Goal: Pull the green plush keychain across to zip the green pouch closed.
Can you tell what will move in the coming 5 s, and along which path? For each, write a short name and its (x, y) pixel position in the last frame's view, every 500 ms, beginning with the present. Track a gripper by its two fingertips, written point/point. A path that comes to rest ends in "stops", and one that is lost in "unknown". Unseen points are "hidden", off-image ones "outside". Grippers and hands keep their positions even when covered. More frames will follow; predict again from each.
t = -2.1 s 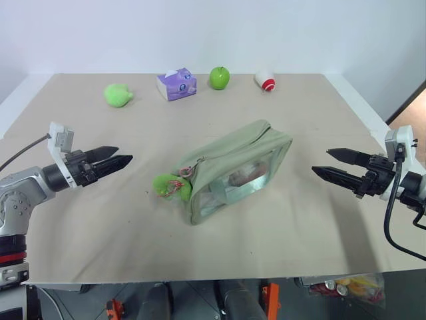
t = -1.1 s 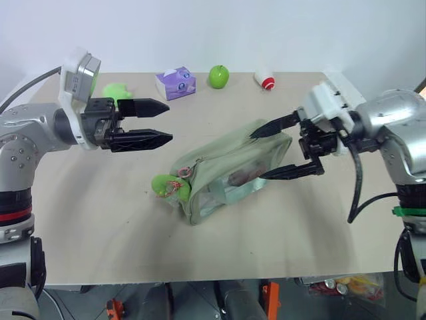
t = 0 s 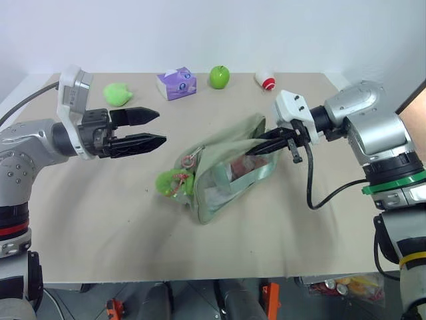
green zippered pouch: (228, 167) (235, 155) (225, 138) (224, 144) (219, 148) stops
green plush keychain: (175, 183) (183, 154) (170, 106) (163, 122) (157, 131) stops
left gripper: (160, 114)/(167, 139) (148, 93)/(157, 116) (147, 94)/(155, 115) (137, 91)/(146, 108) (133, 108)/(143, 123) (130, 135)/(139, 154) (124, 134)/(133, 150) (118, 132)/(132, 143) (127, 129)/(143, 137) (142, 129)/(155, 135) (153, 132)/(159, 136)
right gripper: (253, 139)/(245, 154) (256, 139)/(251, 145) (237, 132)/(231, 137) (237, 137)/(232, 144) (222, 125)/(222, 145) (266, 107)/(268, 130) (278, 129)/(276, 152) (271, 139)/(268, 152) (270, 146)/(266, 151) stops

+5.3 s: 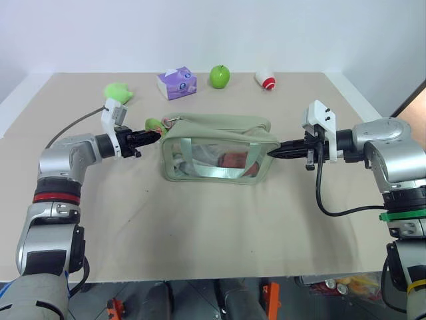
green zippered pouch: (218, 148) (219, 149) (219, 150) (219, 151) (218, 150) (215, 150) (213, 149) stops
green plush keychain: (156, 129) (171, 106) (207, 102) (228, 105) (221, 110) (197, 115) (200, 116) (217, 119) stops
left gripper: (159, 133)/(161, 136) (170, 107)/(172, 110) (207, 97)/(209, 101) (236, 96)/(238, 102) (229, 84)/(230, 107) (191, 79)/(196, 109) (194, 82)/(199, 112) (193, 95)/(193, 123) (150, 77)/(156, 103) (157, 116)/(163, 136) (165, 143)/(169, 152)
right gripper: (271, 149)/(267, 154) (271, 149)/(267, 154) (271, 150)/(267, 155) (272, 150)/(268, 154) (270, 149)/(266, 154) (267, 148)/(263, 152) (264, 146)/(260, 151) stops

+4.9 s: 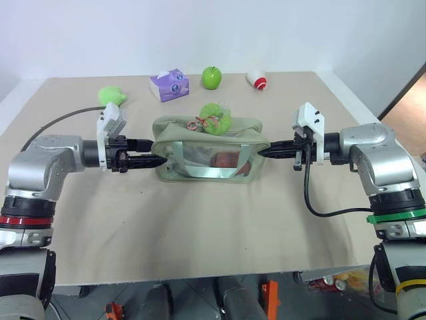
green zippered pouch: (210, 149) (213, 150) (217, 150) stops
green plush keychain: (215, 119) (220, 119) (224, 120) (225, 120) (223, 119) (221, 118) (220, 117) (217, 116) (210, 115) (208, 113) (211, 112)
left gripper: (162, 145)/(168, 160) (171, 141)/(173, 144) (174, 144)/(176, 146) (176, 144)/(178, 146) (176, 143)/(178, 146) (174, 142)/(176, 145) (174, 142)/(176, 144) stops
right gripper: (261, 148)/(257, 153) (263, 142)/(258, 151) (263, 116)/(254, 139) (254, 90)/(247, 125) (241, 90)/(240, 128) (231, 94)/(235, 130) (231, 95)/(236, 130) (231, 96)/(236, 129) (218, 96)/(224, 126) (219, 99)/(224, 121) (233, 97)/(237, 112)

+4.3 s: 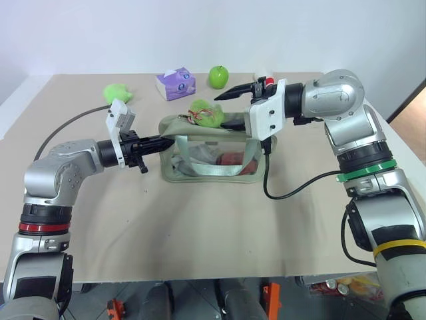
green plush keychain: (206, 114) (210, 113) (213, 111) (216, 110) (218, 109) (218, 107) (217, 109) (219, 109) (250, 99) (297, 118) (288, 154)
right gripper: (214, 99)/(220, 125) (228, 98)/(232, 116) (242, 96)/(244, 107) (260, 93)/(261, 97) (246, 89)/(248, 111) (234, 95)/(238, 123) (220, 98)/(225, 121) (220, 110)/(222, 116) (251, 99)/(253, 105) (294, 118)/(296, 124) (279, 156)/(280, 160)

